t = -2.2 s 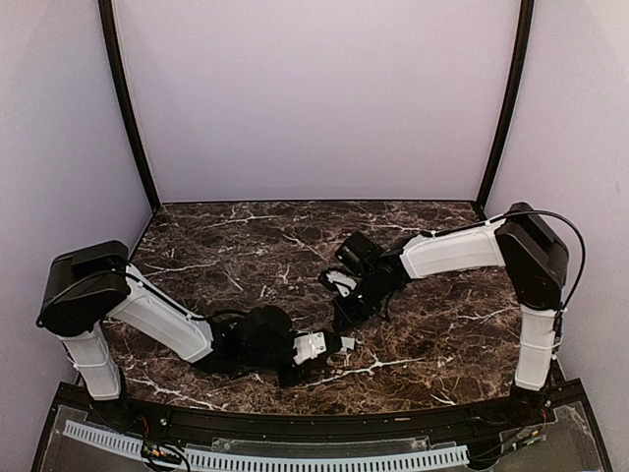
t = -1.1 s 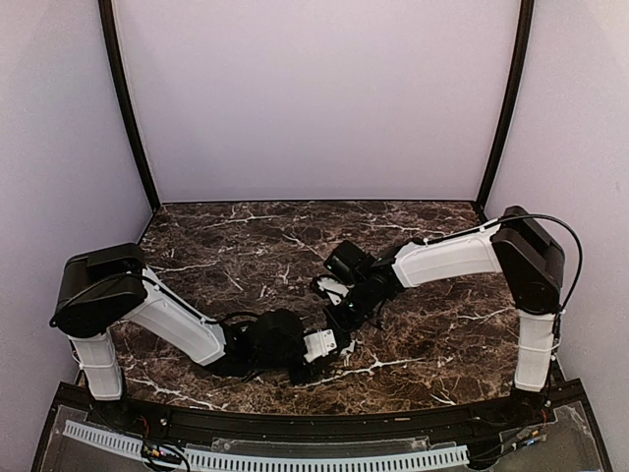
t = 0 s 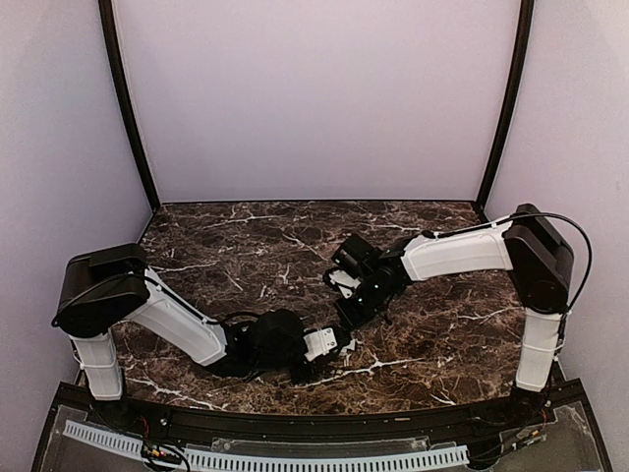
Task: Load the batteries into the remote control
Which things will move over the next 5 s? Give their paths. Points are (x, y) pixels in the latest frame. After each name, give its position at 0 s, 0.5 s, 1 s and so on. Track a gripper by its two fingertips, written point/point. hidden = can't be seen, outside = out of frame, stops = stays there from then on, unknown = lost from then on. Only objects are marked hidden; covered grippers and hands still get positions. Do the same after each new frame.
robot's left gripper: (332, 354)/(332, 355) (332, 354)/(332, 355) (332, 354)/(333, 354) (332, 354)/(332, 354) (332, 354)/(332, 355) (320, 347)/(322, 352) (256, 306)/(274, 312) (260, 321)/(279, 326) stops
robot's right gripper: (342, 326)/(344, 325) (340, 329)/(341, 329) (340, 335)/(340, 334) (338, 335)/(338, 334) (337, 330)/(344, 327) (344, 306)/(358, 304) (354, 335)/(369, 336) (352, 335)/(361, 337) (350, 339)/(359, 341) (348, 343)/(356, 345) (347, 345)/(354, 347)

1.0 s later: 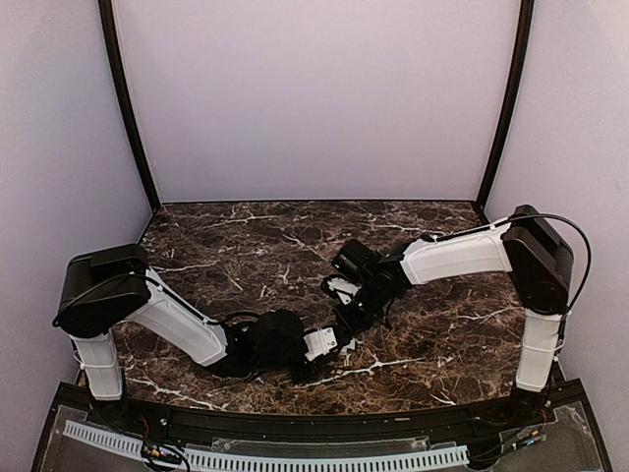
robot's left gripper: (332, 354)/(333, 354) (332, 354)/(332, 354) (331, 354)/(331, 355) (318, 344)/(321, 350) (255, 308)/(274, 314) (261, 321)/(279, 326) stops
robot's right gripper: (340, 335)/(340, 334) (337, 335)/(338, 334) (337, 328)/(344, 325) (345, 306)/(358, 304) (354, 334)/(368, 336) (352, 335)/(361, 337) (350, 339)/(359, 341) (348, 344)/(355, 345) (347, 346)/(354, 347) (345, 345)/(354, 347) (351, 336)/(361, 337)

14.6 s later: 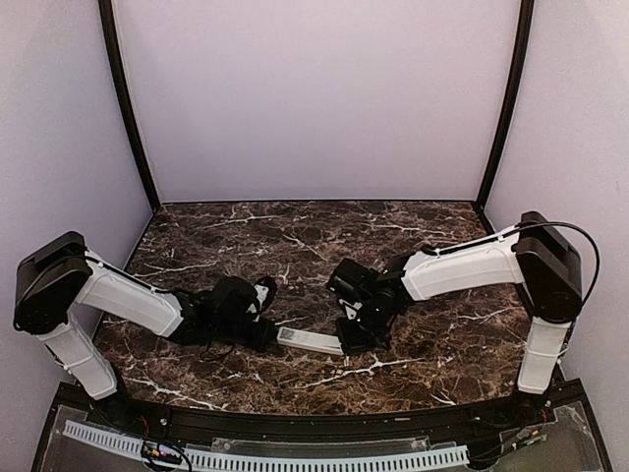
robot's right gripper: (348, 353)/(348, 353) (345, 353)/(345, 353) (348, 352)/(348, 352) (352, 353)/(355, 352) (345, 333)/(345, 333) (331, 335)/(331, 335) (334, 347)/(334, 347) (344, 325)/(344, 325) (366, 352)/(367, 352) (358, 351)/(358, 351) (350, 355)/(350, 354)

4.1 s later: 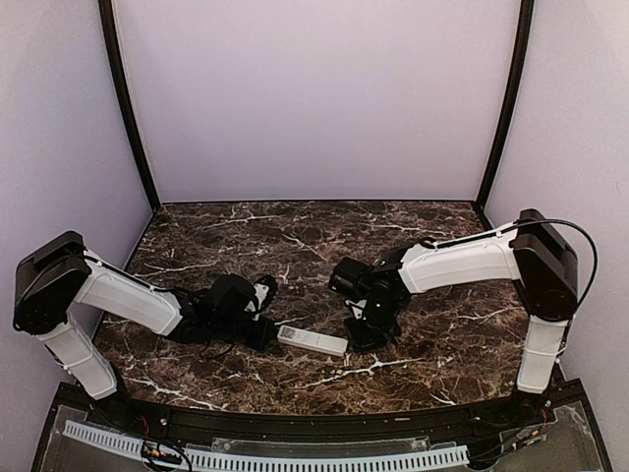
robot's right gripper: (363, 351)/(364, 351) (358, 353)/(358, 352) (350, 355)/(351, 355) (348, 357)/(349, 357) (347, 355)/(348, 355) (350, 346)/(351, 346) (365, 350)/(365, 350) (356, 356)/(357, 355) (345, 355)/(345, 355) (357, 344)/(358, 344) (322, 320)/(323, 320)

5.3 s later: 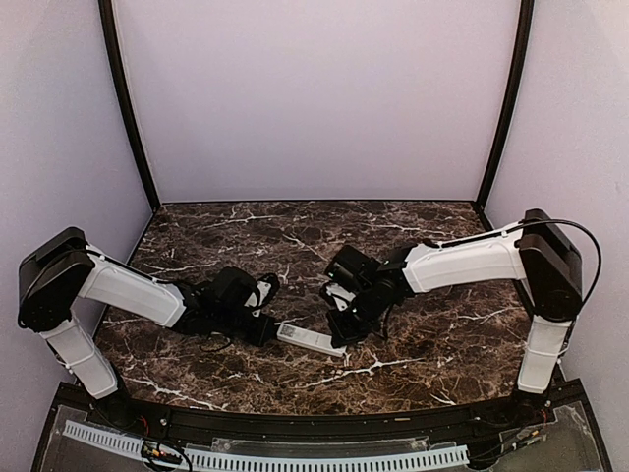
robot's right gripper: (334, 344)/(334, 344) (340, 322)/(341, 322) (356, 358)/(356, 358) (356, 358)/(357, 358) (346, 359)/(346, 358) (344, 359)/(344, 359) (344, 357)/(345, 357) (358, 357)/(358, 357) (352, 352)/(352, 352) (359, 352)/(359, 352) (359, 351)/(360, 351)

